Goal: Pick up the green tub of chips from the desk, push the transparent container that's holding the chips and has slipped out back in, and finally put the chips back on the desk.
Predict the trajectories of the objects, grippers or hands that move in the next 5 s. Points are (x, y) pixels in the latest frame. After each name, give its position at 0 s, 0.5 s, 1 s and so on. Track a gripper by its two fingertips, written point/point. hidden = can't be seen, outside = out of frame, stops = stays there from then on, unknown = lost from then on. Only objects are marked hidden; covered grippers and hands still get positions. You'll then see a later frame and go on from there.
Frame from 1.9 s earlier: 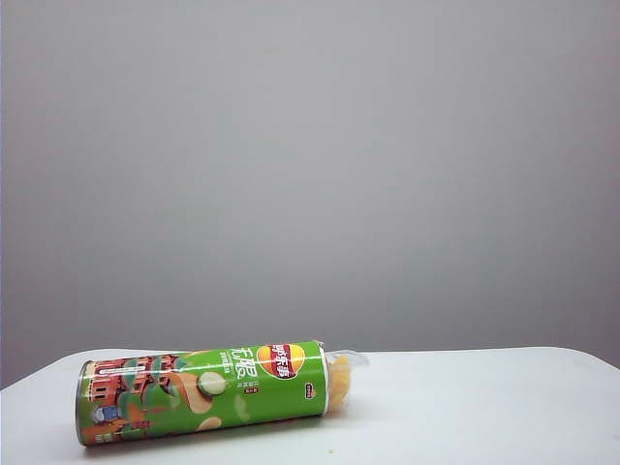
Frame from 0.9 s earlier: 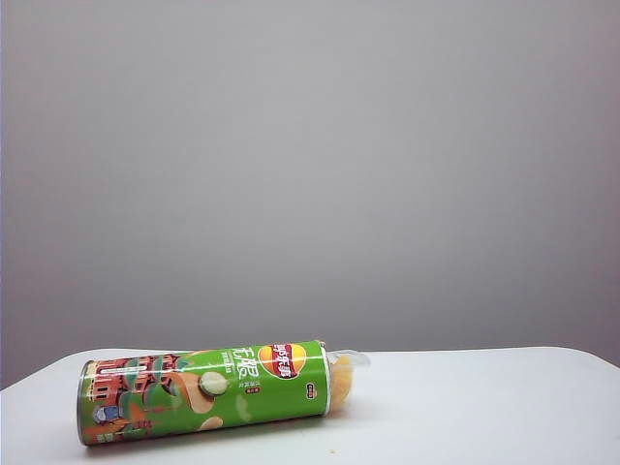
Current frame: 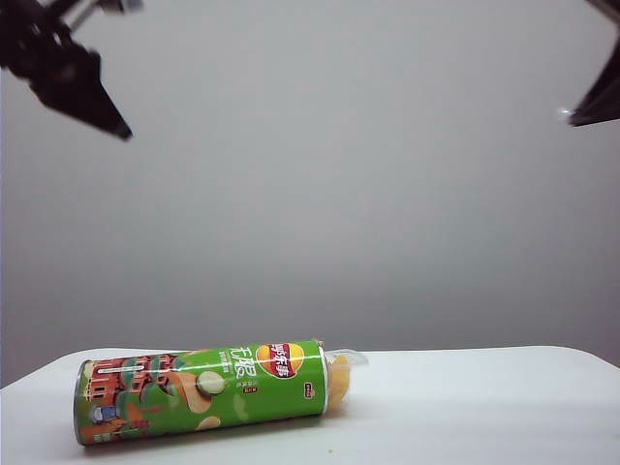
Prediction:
green tub of chips: (202, 392) (202, 392) (202, 393) (202, 394) (206, 393) (237, 342) (263, 317) (295, 308) (298, 307) (300, 313) (308, 310)
transparent chip container: (238, 389) (238, 389) (238, 390) (238, 390) (242, 389) (271, 339) (296, 318) (331, 311) (334, 310) (339, 317) (329, 312)
robot's left gripper: (118, 124)/(129, 134) (164, 222)/(172, 256) (172, 305)/(185, 338) (164, 387)/(173, 427) (177, 391)/(182, 417) (193, 357)/(198, 379) (236, 313)/(239, 334) (266, 302)/(268, 325) (268, 301)/(270, 323) (272, 306)/(273, 329) (274, 306)/(275, 330)
robot's right gripper: (575, 116)/(575, 116) (529, 168)/(529, 168) (522, 229)/(522, 229) (513, 224)/(513, 224) (514, 224)/(514, 224) (527, 236)/(527, 236) (520, 268)/(520, 268) (511, 310)/(511, 310) (469, 312)/(469, 312) (457, 318)/(457, 318) (452, 316)/(452, 316)

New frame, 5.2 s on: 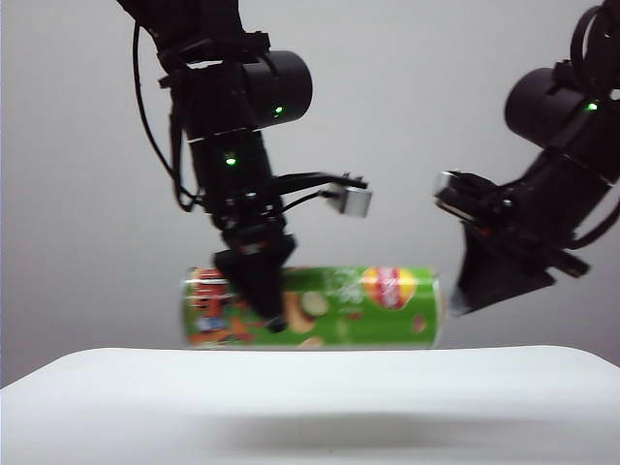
green tub of chips: (312, 308) (323, 298) (247, 309) (222, 345) (218, 371) (216, 382) (213, 390) stops
robot's left gripper: (282, 299)/(285, 325) (288, 293)/(294, 318) (221, 299)/(223, 313) (198, 356)/(193, 380) (185, 388)/(177, 435) (185, 280)/(189, 316) (68, 153)/(78, 167) outside outside outside outside
robot's right gripper: (443, 314)/(443, 314) (443, 316)/(443, 316) (422, 285)/(422, 285) (443, 247)/(443, 247) (441, 246)/(441, 246) (440, 245)/(440, 245) (500, 92)/(500, 92) outside outside outside outside

